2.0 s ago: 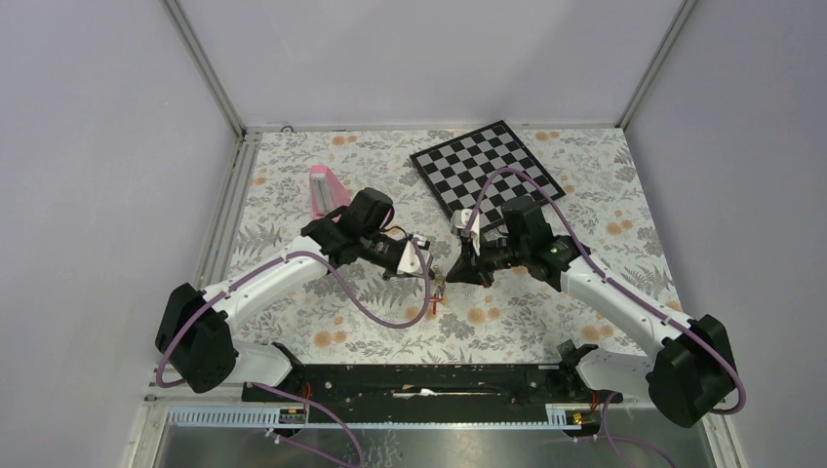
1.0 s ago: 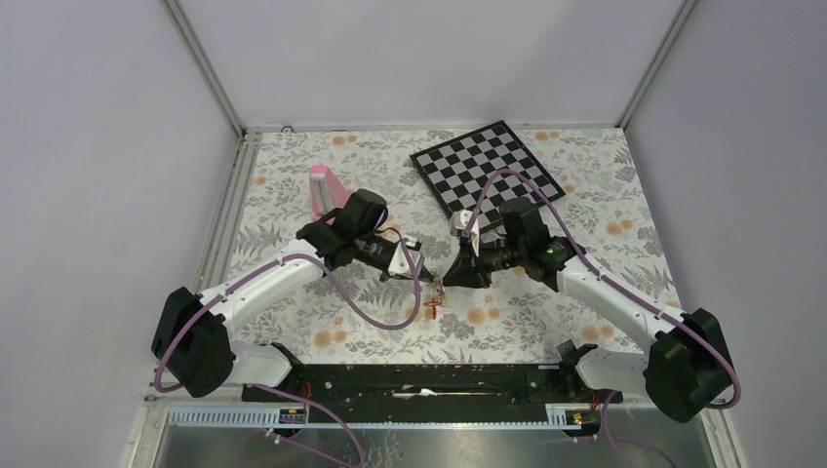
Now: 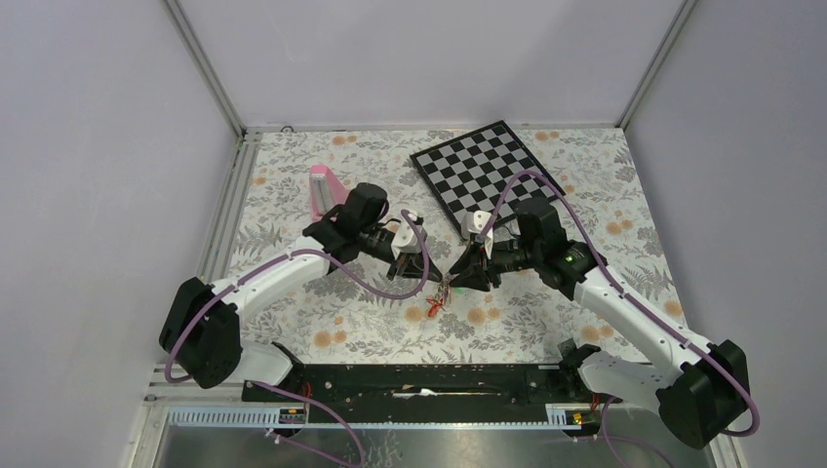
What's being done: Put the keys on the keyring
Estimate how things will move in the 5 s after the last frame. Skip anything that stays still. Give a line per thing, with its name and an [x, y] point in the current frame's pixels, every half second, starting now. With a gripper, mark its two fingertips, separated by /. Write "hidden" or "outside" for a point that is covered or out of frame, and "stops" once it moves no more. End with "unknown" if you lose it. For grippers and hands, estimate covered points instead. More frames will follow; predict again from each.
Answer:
robot's left gripper: [442, 280]/[442, 280] [444, 278]/[444, 278] [443, 279]/[443, 279] [447, 256]/[445, 267] [449, 255]/[447, 267] [451, 259]/[450, 268] [451, 263]/[451, 266] [452, 264]/[451, 267] [452, 267]/[452, 267] [450, 270]/[450, 270] [449, 274]/[449, 274]

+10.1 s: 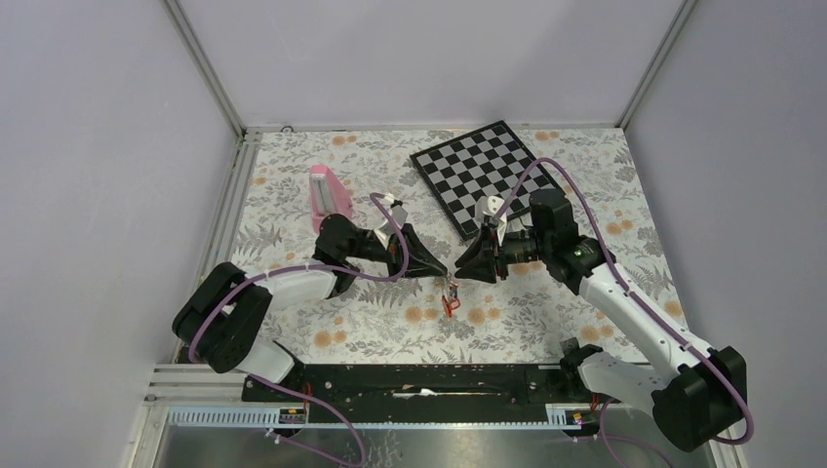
robot's left gripper: [447, 272]/[447, 272] [448, 272]/[448, 272] [449, 270]/[449, 270] [449, 269]/[449, 269] [453, 258]/[451, 266] [453, 256]/[451, 265] [452, 263]/[452, 267] stops

